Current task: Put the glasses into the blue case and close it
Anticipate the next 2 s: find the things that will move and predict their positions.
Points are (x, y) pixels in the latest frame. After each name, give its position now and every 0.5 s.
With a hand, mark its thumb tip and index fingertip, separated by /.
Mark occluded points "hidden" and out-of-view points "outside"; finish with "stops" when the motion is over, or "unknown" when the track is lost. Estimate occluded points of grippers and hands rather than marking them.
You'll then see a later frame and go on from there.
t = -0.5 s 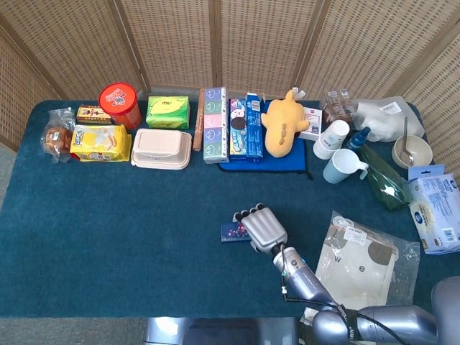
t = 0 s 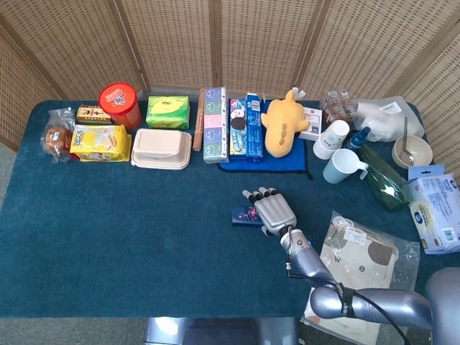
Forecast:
left robot hand: outside (13, 272)/(0, 230) (33, 277)/(21, 231) (44, 278)/(33, 231) (41, 275)/(29, 228)
right robot hand: (263, 228)/(244, 193) (277, 225)/(259, 185) (338, 243)/(330, 208) (374, 266)/(377, 233) (371, 262)/(374, 230)

